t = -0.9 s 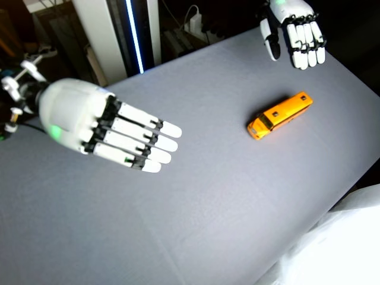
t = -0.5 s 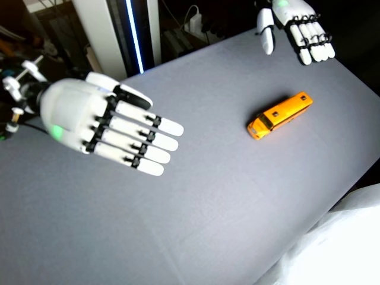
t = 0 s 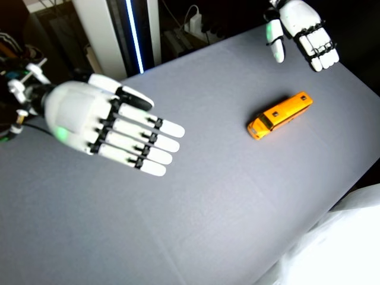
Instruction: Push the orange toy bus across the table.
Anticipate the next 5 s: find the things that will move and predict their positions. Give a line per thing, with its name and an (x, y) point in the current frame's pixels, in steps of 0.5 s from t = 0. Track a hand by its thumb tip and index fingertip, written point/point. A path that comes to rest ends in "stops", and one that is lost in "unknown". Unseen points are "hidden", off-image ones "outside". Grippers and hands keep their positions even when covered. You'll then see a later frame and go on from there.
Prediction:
orange toy bus: (280, 115) (280, 115) (280, 115) (280, 115) (280, 115) (278, 117) (272, 120) (244, 136) (214, 153) (188, 168) (172, 178)
left robot hand: (152, 105)/(182, 132) (154, 106)/(185, 132) (156, 106)/(188, 132) (156, 106)/(187, 132) (155, 106)/(187, 133) (155, 106)/(187, 133) (156, 106)/(187, 132) (156, 106)/(188, 132) (154, 94)/(185, 119) (145, 83)/(177, 101) (137, 80)/(172, 90)
right robot hand: (280, 61)/(318, 69) (285, 68)/(320, 78) (279, 80)/(312, 93) (282, 79)/(316, 91) (285, 78)/(320, 89) (283, 80)/(317, 91) (273, 86)/(304, 100) (268, 83)/(301, 98) (265, 62)/(312, 74) (265, 44)/(320, 49) (265, 39)/(321, 39)

